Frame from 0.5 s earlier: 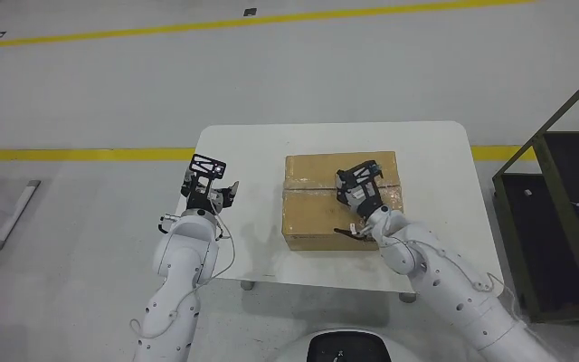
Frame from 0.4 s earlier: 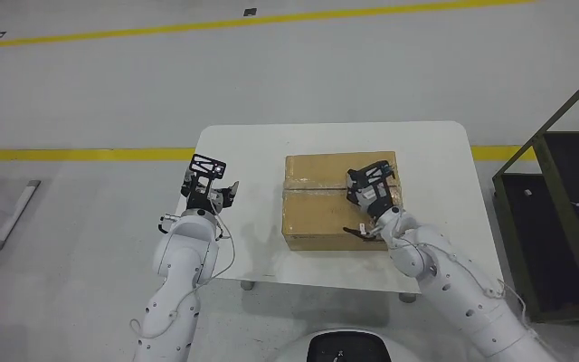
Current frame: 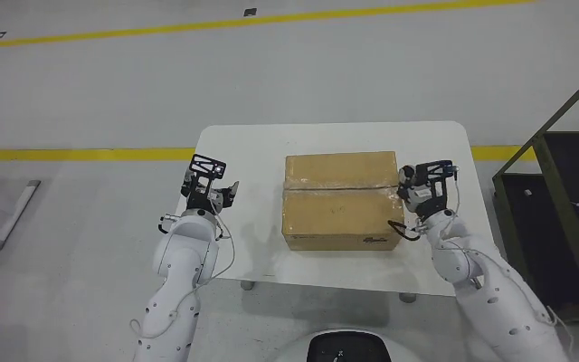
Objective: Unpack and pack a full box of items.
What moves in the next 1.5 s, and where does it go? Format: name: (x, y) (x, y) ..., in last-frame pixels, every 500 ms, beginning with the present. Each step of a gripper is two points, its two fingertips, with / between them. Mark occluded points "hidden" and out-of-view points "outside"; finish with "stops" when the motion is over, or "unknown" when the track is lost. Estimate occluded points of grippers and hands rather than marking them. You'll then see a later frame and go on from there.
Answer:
robot's left gripper: (186, 168)/(240, 184) (210, 167)/(252, 177) (226, 172)/(227, 172) (234, 179)/(257, 181)
robot's right gripper: (400, 169)/(400, 169) (486, 159)/(487, 159) (468, 183)/(468, 183) (448, 192)/(488, 185)

